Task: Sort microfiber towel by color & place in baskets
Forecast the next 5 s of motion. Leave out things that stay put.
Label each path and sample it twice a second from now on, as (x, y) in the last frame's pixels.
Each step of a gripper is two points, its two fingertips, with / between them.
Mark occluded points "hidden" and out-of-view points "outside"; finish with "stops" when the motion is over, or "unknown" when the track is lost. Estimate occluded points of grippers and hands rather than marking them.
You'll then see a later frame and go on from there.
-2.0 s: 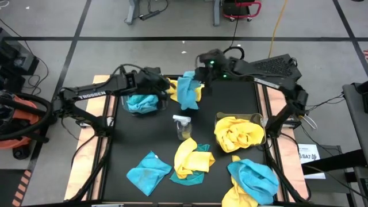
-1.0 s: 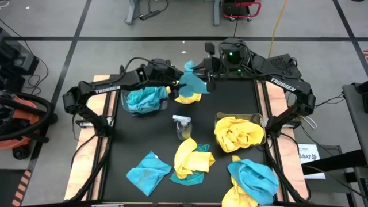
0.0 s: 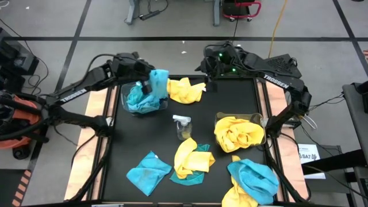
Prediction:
light blue towel: (157, 83) (151, 88) (149, 93) (149, 95) (150, 98) (151, 103) stops
robot's left gripper: (156, 70)/(156, 70) (142, 75)/(142, 75) (143, 84)/(143, 84) (147, 95)/(147, 95) (147, 95)/(148, 97) (144, 92)/(148, 99) (139, 93)/(144, 101) (143, 91)/(147, 99) (145, 90)/(149, 99) (144, 87)/(148, 96) (144, 89)/(147, 99)
robot's right gripper: (195, 80)/(195, 71) (198, 84)/(198, 75) (202, 90)/(201, 82) (202, 90)/(202, 82) (200, 90)/(200, 82) (191, 92)/(192, 83) (190, 98)/(192, 91) (191, 98)/(194, 91) (193, 100)/(196, 95) (195, 99)/(195, 99) (192, 86)/(192, 86)

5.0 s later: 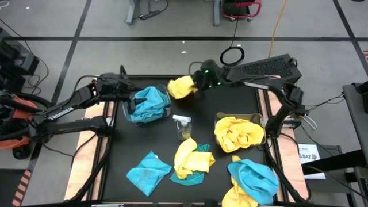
crumpled yellow towel: (182, 87) (201, 89) (220, 91) (232, 97) (235, 109) (237, 121) (238, 128) stops
robot's left gripper: (144, 89)/(147, 99) (150, 96)/(151, 106) (154, 103)/(154, 114) (159, 106)/(158, 117) (162, 106)/(161, 118) (165, 108)/(164, 119) stops
robot's right gripper: (192, 86)/(192, 86) (200, 75)/(200, 75) (223, 79)/(223, 79) (252, 91)/(252, 91) (266, 108)/(266, 108) (254, 122)/(254, 122) (243, 126)/(243, 126) (235, 129)/(235, 129) (231, 135)/(231, 135) (231, 133)/(231, 129) (229, 125)/(229, 118)

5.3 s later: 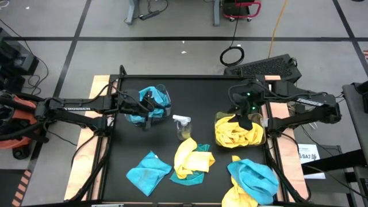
stained blue towel: (148, 173) (148, 173) (148, 173) (148, 173) (149, 173) (150, 173) (151, 166) (149, 143) (146, 112) (146, 95) (150, 100)
robot's left gripper: (166, 109)/(165, 120) (163, 109)/(163, 120) (150, 115)/(149, 126) (145, 139)/(142, 150) (149, 162)/(146, 173) (153, 169)/(150, 180) (151, 173)/(151, 174) (148, 146)/(148, 147) (144, 114)/(144, 115) (142, 92)/(143, 93) (151, 102)/(151, 103)
robot's right gripper: (228, 122)/(227, 114) (222, 138)/(219, 129) (218, 151)/(213, 142) (215, 153)/(210, 144) (215, 154)/(211, 145) (218, 159)/(212, 150) (217, 160)/(213, 150) (220, 159)/(215, 150) (221, 161)/(217, 151) (221, 161)/(217, 151) (223, 166)/(218, 156)

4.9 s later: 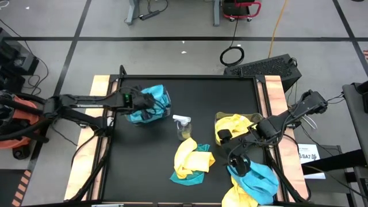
robot's left gripper: (149, 99)/(149, 99) (154, 107)/(154, 107) (154, 108)/(155, 109) (152, 103)/(154, 110) (149, 99)/(152, 108) (148, 106)/(149, 115) stops
robot's right gripper: (223, 165)/(218, 155) (224, 168)/(220, 158) (224, 168)/(220, 158) (224, 169)/(220, 159) (223, 170)/(219, 159) (216, 173)/(211, 163) (204, 174)/(200, 165) (196, 170)/(193, 160) (196, 160)/(194, 152) (194, 158)/(194, 158) (190, 155)/(190, 155)

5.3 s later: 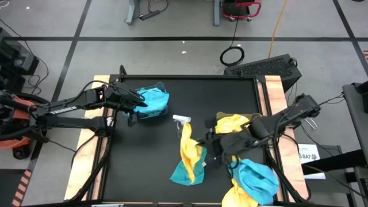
pale yellow towel: (190, 151) (201, 144) (223, 121) (239, 112) (246, 116) (238, 125) (235, 128) (235, 129) stops
robot's right gripper: (194, 143)/(194, 143) (210, 125)/(210, 125) (235, 104)/(235, 104) (254, 92)/(254, 92) (262, 101)/(262, 101) (248, 119)/(248, 119) (238, 134)/(238, 134) (233, 137)/(233, 137) (231, 139)/(231, 139) (230, 141)/(231, 140) (228, 142)/(229, 136)

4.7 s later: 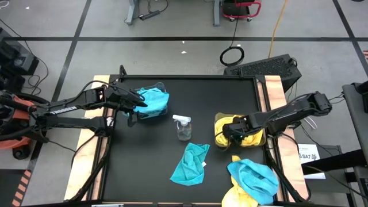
teal towel: (191, 166) (191, 166) (191, 166) (191, 166) (191, 166) (191, 166) (191, 166) (192, 166) (185, 165) (171, 150) (158, 119)
robot's left gripper: (148, 106)/(149, 115) (148, 106)/(149, 115) (150, 106)/(151, 115) (161, 132)/(157, 142) (173, 151)/(169, 162) (184, 157)/(181, 168) (191, 157)/(188, 166) (189, 163)/(189, 164) (184, 164)/(184, 165) (169, 150)/(169, 151) (155, 118)/(155, 118)
robot's right gripper: (231, 142)/(231, 139) (228, 139)/(228, 131) (231, 134)/(230, 125) (231, 134)/(229, 124) (230, 141)/(228, 131) (229, 146)/(227, 135) (228, 149)/(225, 138) stops

